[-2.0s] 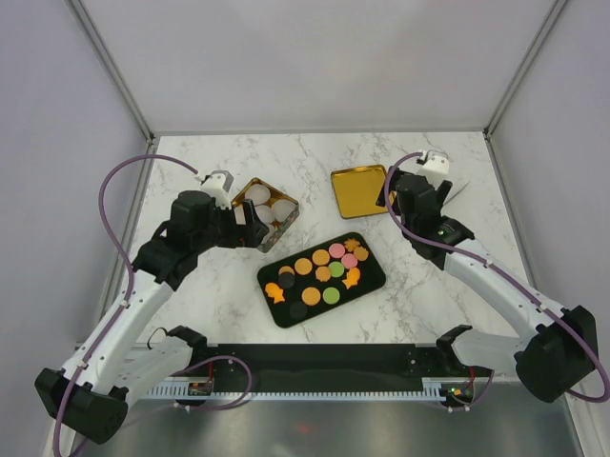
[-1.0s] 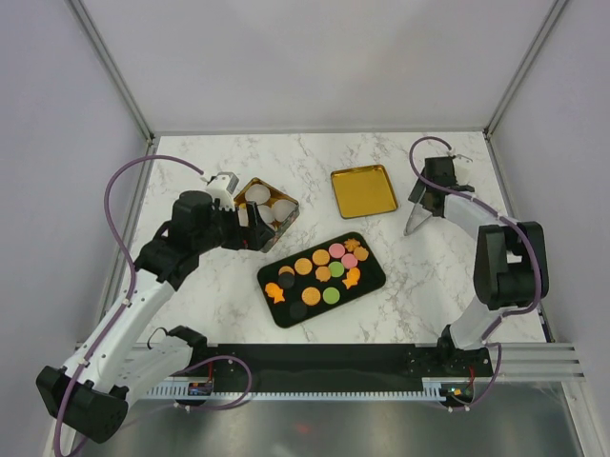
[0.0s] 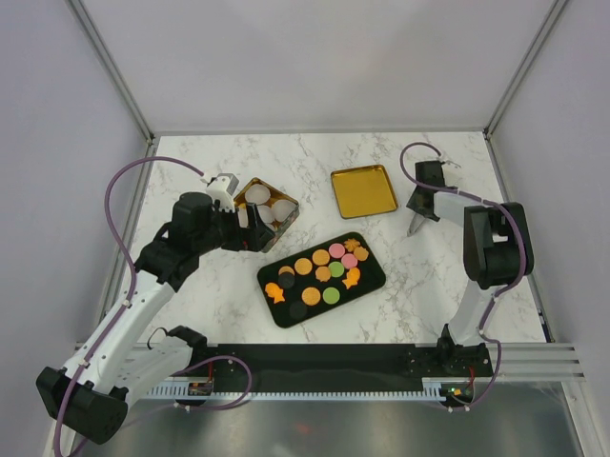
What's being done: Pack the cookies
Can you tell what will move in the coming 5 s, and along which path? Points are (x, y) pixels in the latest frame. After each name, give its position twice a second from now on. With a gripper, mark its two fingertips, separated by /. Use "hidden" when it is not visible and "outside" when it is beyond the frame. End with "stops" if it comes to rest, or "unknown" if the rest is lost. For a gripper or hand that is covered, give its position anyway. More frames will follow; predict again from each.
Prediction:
metal tongs: (432, 200) (409, 210) (387, 220) (367, 233) (357, 265) (348, 279) (344, 284) (343, 287) (333, 270) (317, 239) (300, 210)
orange flower-shaped cookie: (323, 273) (323, 273) (323, 273) (323, 273) (323, 273) (323, 273) (323, 273) (323, 273) (313, 255) (298, 222) (283, 191)
robot's left gripper: (244, 229)/(273, 233) (244, 230)/(273, 233) (244, 230)/(273, 233) (244, 229)/(272, 232) (243, 230)/(272, 233) (243, 231)/(272, 234) (244, 231)/(272, 234) (244, 231)/(272, 234) (244, 231)/(272, 234) (243, 230)/(271, 233) (221, 213)/(253, 213)
robot's right gripper: (418, 207)/(433, 214) (399, 199)/(414, 203) (377, 208)/(392, 209) (361, 241)/(375, 237) (353, 276)/(367, 269) (347, 288)/(360, 278) (344, 294)/(357, 283) (343, 297)/(356, 286) (344, 297)/(354, 288) (336, 277)/(346, 269) (300, 216)/(310, 210)

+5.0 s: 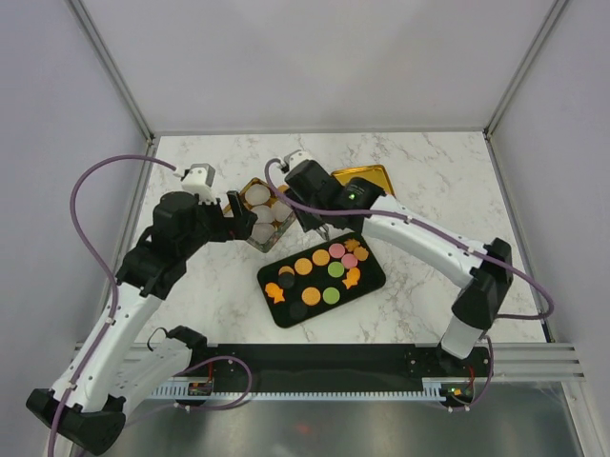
metal tongs: (301, 210) (279, 206) (270, 204) (274, 201) (317, 236) (332, 264) (330, 276) (327, 277) (328, 274) (322, 251) (300, 223)
orange flower-shaped cookie: (283, 191) hidden hidden (258, 193) stops
round orange cookie: (303, 267) (303, 267) (303, 267) (303, 267) (303, 267) (303, 267) (303, 267) (303, 266) (303, 259) (304, 238) hidden
robot's left gripper: (223, 215)/(255, 215) (203, 206)/(238, 204) (202, 210)/(237, 208) (203, 210)/(237, 207) (210, 207)/(244, 205) (216, 210)/(250, 209) (217, 211)/(251, 210) (218, 212)/(251, 211) stops
robot's right gripper: (303, 220)/(313, 213) (271, 208)/(281, 202) (270, 210)/(283, 203) (274, 211)/(286, 203) (321, 234)/(335, 226) (335, 280)/(347, 270) (329, 285)/(342, 274) (328, 288)/(340, 277) (330, 289)/(340, 280) (322, 250)/(332, 243) (296, 223)/(305, 217)

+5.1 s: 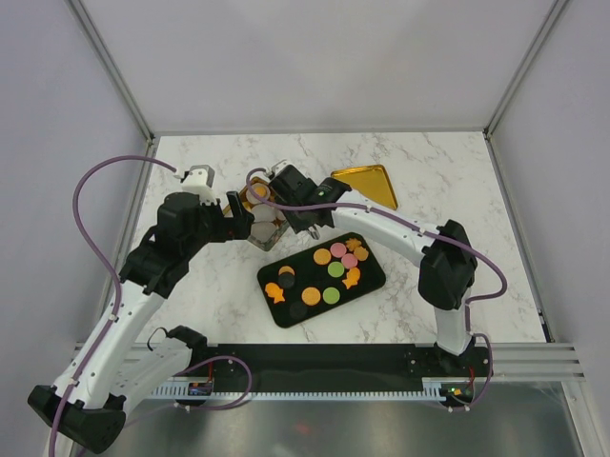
metal tongs: (295, 216) (295, 218) (296, 217) (298, 214) (319, 231) (342, 258) (344, 265) (340, 260) (334, 245) (300, 224) (280, 220)
round orange cookie: (321, 257) (321, 257) (321, 257) (321, 257) (321, 257) (321, 257) (322, 257) (318, 249) (309, 231) (279, 212) (263, 210)
robot's right gripper: (297, 223)/(307, 217) (300, 227)/(309, 220) (299, 226)/(311, 218) (299, 223)/(312, 215) (329, 237)/(343, 228) (343, 270)/(356, 260) (343, 275)/(356, 266) (343, 276)/(354, 268) (336, 256)/(346, 249) (291, 226)/(301, 220) (283, 227)/(292, 221)

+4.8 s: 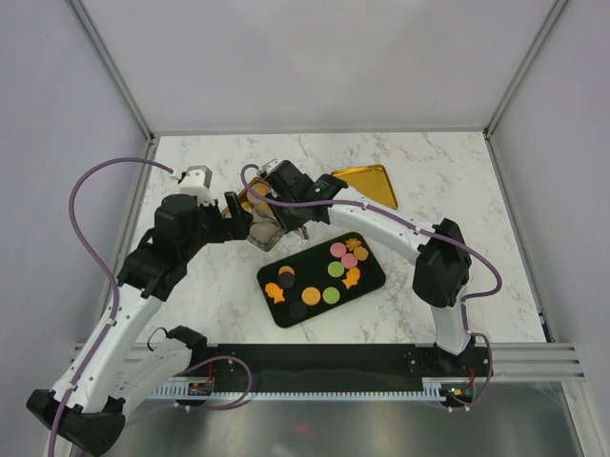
metal tongs: (280, 220) (279, 220) (279, 220) (326, 229) (358, 264) (358, 276) (357, 280) (357, 284) (358, 286) (337, 268) (309, 243)
round green cookie: (335, 269) (335, 269) (335, 269) (335, 269) (335, 269) (335, 269) (335, 269) (335, 269) (335, 269) (315, 253) (287, 230)
robot's right gripper: (283, 226)/(293, 220) (282, 227)/(292, 220) (280, 228)/(294, 219) (319, 233)/(331, 225) (355, 273)/(368, 266) (357, 283)/(370, 275) (356, 289)/(369, 280) (356, 291)/(369, 282) (357, 292)/(369, 284) (350, 276)/(361, 270) (315, 246)/(325, 239)

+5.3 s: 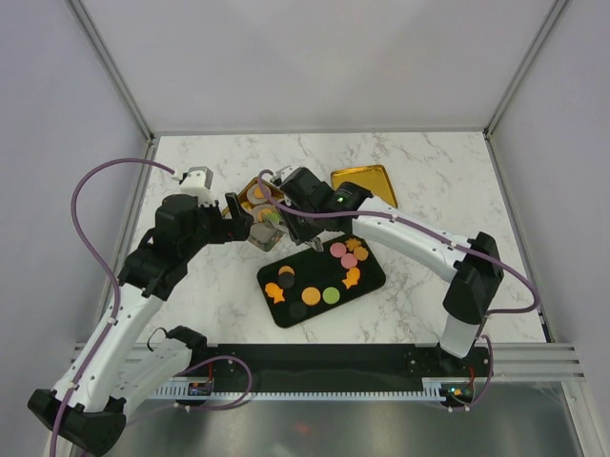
metal tongs: (294, 229) (284, 237) (287, 237) (303, 233) (363, 268) (368, 275) (370, 280) (372, 287) (373, 295) (367, 297) (361, 289)
round green cookie: (273, 218) (264, 227) (264, 231) stops
robot's right gripper: (293, 237)/(303, 231) (283, 245)/(293, 237) (281, 246)/(294, 237) (302, 242)/(316, 233) (363, 275)/(379, 267) (367, 284)/(383, 276) (370, 288)/(386, 280) (368, 293)/(384, 286) (369, 302)/(385, 296) (365, 302)/(377, 296) (360, 292)/(371, 287)

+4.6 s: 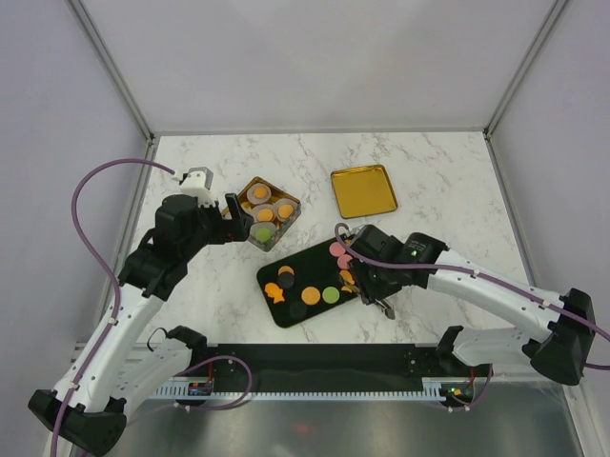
metal tongs: (366, 296) (360, 287) (354, 277) (335, 257) (315, 233) (292, 217) (280, 218) (267, 220) (263, 220) (274, 205) (296, 184)
orange fish-shaped cookie: (347, 281) (341, 276) (336, 270) (317, 250) (297, 226) (276, 211) (263, 213) (249, 215) (244, 216) stops
robot's left gripper: (219, 218)/(251, 217) (219, 218)/(251, 217) (219, 218)/(251, 217) (218, 218)/(251, 217) (218, 218)/(251, 216) (207, 197)/(241, 195) (203, 200)/(238, 198) (203, 200)/(238, 198) (203, 200)/(238, 198) (204, 200)/(239, 198) (210, 203)/(244, 201)
robot's right gripper: (363, 300)/(376, 295) (357, 287)/(367, 282) (352, 281)/(361, 276) (344, 272)/(354, 267) (322, 247)/(331, 242) (277, 217)/(286, 213) (261, 219)/(269, 215) (262, 227)/(270, 223) (261, 230)/(273, 224) (265, 225)/(278, 218) (343, 178)/(358, 176)

